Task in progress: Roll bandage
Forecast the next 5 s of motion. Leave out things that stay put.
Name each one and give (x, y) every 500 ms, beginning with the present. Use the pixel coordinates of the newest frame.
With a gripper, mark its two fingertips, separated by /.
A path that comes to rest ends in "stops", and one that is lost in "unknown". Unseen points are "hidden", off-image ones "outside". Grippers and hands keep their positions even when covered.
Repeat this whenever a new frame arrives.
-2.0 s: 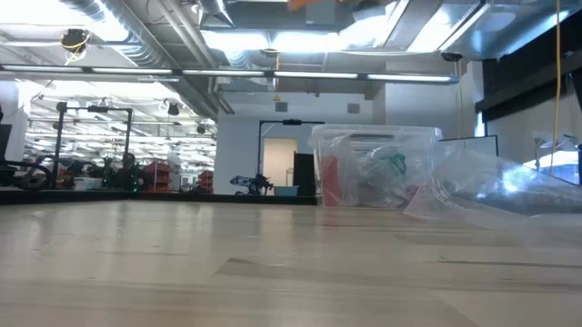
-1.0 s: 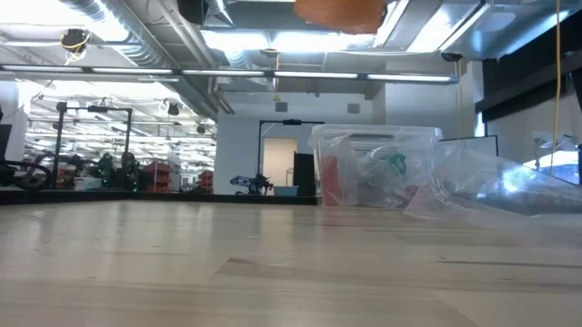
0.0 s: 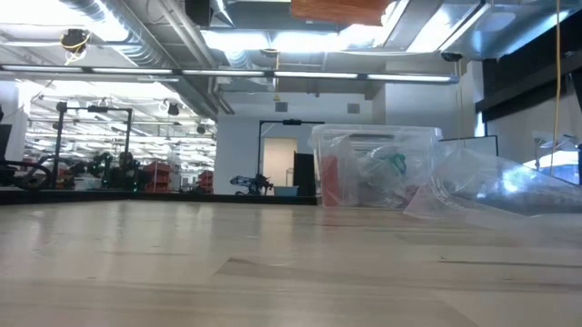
orange bandage roll: (338, 4) (343, 3) (348, 2) (341, 32) (335, 62) (308, 139) (287, 201) stops
clear plastic zip bag: (503, 193) (503, 193) (503, 193) (503, 193) (503, 193) (503, 193) (503, 193) (503, 193) (501, 195) (481, 200) (439, 171)
robot's left gripper: outside outside outside outside (249, 89)/(250, 84) (213, 129)/(214, 123) (220, 124)/(222, 117) (304, 132)/(313, 124) (322, 160)/(332, 155) (323, 159)/(333, 153) (333, 149)/(345, 137)
robot's right gripper: outside outside/(337, 15) outside (352, 1)/(345, 14) (343, 79)/(339, 85) (303, 211)/(299, 207) (349, 143)/(331, 154) (500, 146)/(468, 148) (467, 222)/(458, 221) (450, 229)/(450, 229) (397, 106)/(397, 106)

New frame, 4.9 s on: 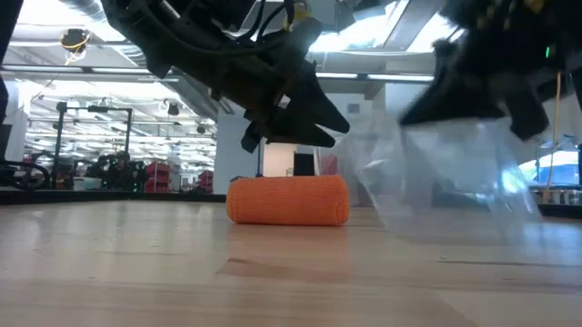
clear plastic zip bag: (441, 173) (429, 164) (427, 163) (422, 161) (419, 154) (425, 151) (422, 150) (420, 150) (416, 149) (412, 146) (423, 135)
robot's left gripper: (332, 150)/(344, 139) (344, 138)/(353, 123) (353, 115)/(362, 100) (356, 110)/(357, 109) (359, 97)/(359, 97) (360, 86)/(360, 86) (359, 87)/(359, 87) (351, 71)/(356, 61) (350, 80)/(355, 71) (352, 73)/(352, 73) (350, 73)/(350, 73)
robot's right gripper: (401, 125)/(400, 124) (403, 107)/(403, 106) (403, 106)/(403, 106) (404, 108)/(403, 107) (405, 32)/(395, 41) (373, 48)/(364, 63) (367, 62)/(365, 63) (366, 65)/(364, 68) (364, 63)/(362, 66) (369, 68)/(367, 71) (451, 90)/(447, 93)

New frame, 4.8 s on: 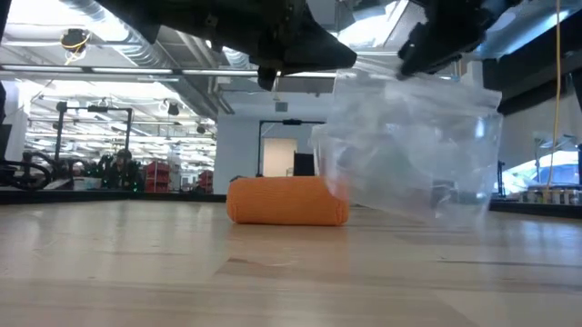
clear plastic zip bag: (412, 144) (439, 122) (433, 119) (411, 131) (411, 132) (410, 132) (413, 132) (417, 133) (417, 134) stops
robot's right gripper: (406, 74)/(403, 77) (477, 84)/(473, 87) (432, 26)/(414, 46) (417, 45)/(400, 61) (415, 37)/(397, 53) (408, 42)/(392, 55) (405, 57)/(388, 69) (420, 47)/(401, 63) (421, 72)/(403, 85) (423, 53)/(414, 59) (408, 16)/(389, 38)

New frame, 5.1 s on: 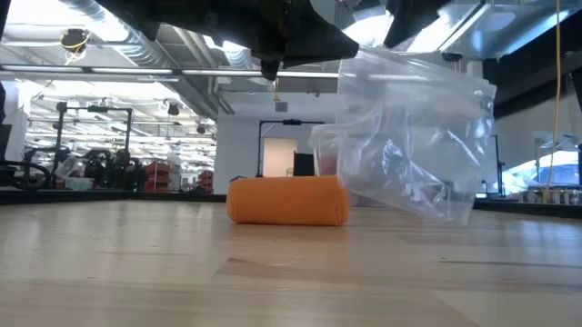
clear plastic zip bag: (413, 135) (411, 135) (410, 134) (390, 116) (368, 120) (366, 123) (368, 124) (370, 125) (336, 100) (286, 142) (277, 155)
robot's left gripper: (354, 62)/(354, 62) (354, 62)/(354, 62) (354, 62)/(354, 62) (326, 32)/(329, 24) (346, 62)/(355, 43) (344, 80)/(352, 64) (342, 84)/(348, 66) (342, 82)/(344, 78) (320, 56)/(320, 55) (267, 96)/(267, 96) (265, 112)/(265, 112)
robot's right gripper: (409, 26)/(390, 48) (418, 44)/(398, 64) (413, 76)/(396, 89) (390, 69)/(389, 69) (357, 74)/(357, 74) (355, 72)/(355, 72) (355, 72)/(354, 72) (351, 68)/(351, 67) (345, 60)/(345, 60) (298, 132)/(298, 132) (280, 149)/(280, 147)

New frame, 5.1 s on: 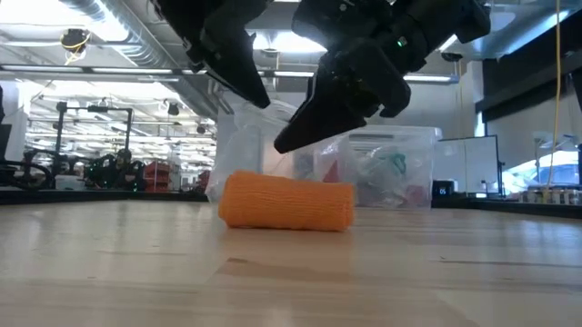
orange bandage roll: (286, 203) (286, 203) (286, 203) (287, 203) (332, 144) hidden hidden hidden (316, 14) (333, 47) (334, 88)
clear plastic zip bag: (277, 155) (280, 153) (276, 153) (271, 143) (276, 147) (298, 133) (293, 102) (281, 68) (261, 37) (245, 27) (265, 92)
robot's left gripper: (265, 112)/(265, 112) (265, 113)/(265, 113) (263, 113)/(263, 113) (262, 114)/(262, 114) (263, 114)/(263, 114) (272, 96)/(272, 96) (289, 40)/(289, 40) (285, 10)/(285, 10) outside outside (279, 74)/(279, 74)
robot's right gripper: (280, 148)/(280, 145) (303, 87)/(298, 98) (270, 126)/(275, 133) (246, 199)/(255, 195) (285, 189)/(284, 186) outside outside outside (275, 15)/(273, 12) (295, 40)/(298, 39) (288, 75)/(293, 82)

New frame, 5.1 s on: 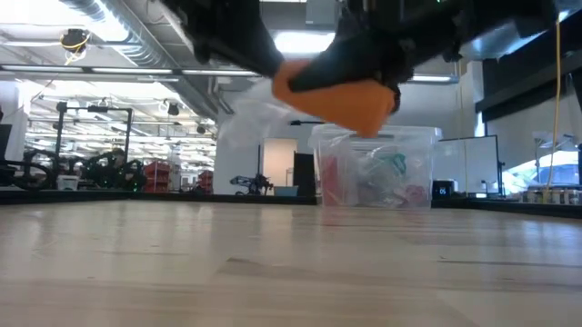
orange bandage roll: (335, 96) (340, 104) (336, 111) (322, 99) (337, 81) (361, 38) (351, 97) (345, 124) (339, 135) (336, 116) (347, 62)
clear plastic zip bag: (269, 104) (262, 113) (242, 89) (258, 122) (275, 118) (296, 79) (294, 131) (292, 152) (292, 152) (303, 124) (314, 77)
robot's left gripper: (288, 85)/(288, 84) (297, 87)/(297, 87) (301, 80)/(301, 80) (330, 112)/(331, 112) (358, 88)/(359, 88) (370, 57)/(371, 57) (362, 96)/(362, 96) (357, 148)/(358, 148) (356, 147)/(357, 147) (361, 127)/(361, 127) (365, 7)/(365, 6)
robot's right gripper: (291, 89)/(295, 96) (297, 108)/(301, 113) (297, 110)/(301, 114) (280, 94)/(285, 103) (283, 43)/(293, 85) (309, 13)/(316, 56) (307, 80)/(319, 104) (308, 95)/(315, 123) (328, 80)/(333, 105) (408, 53)/(398, 78) (426, 45)/(407, 75)

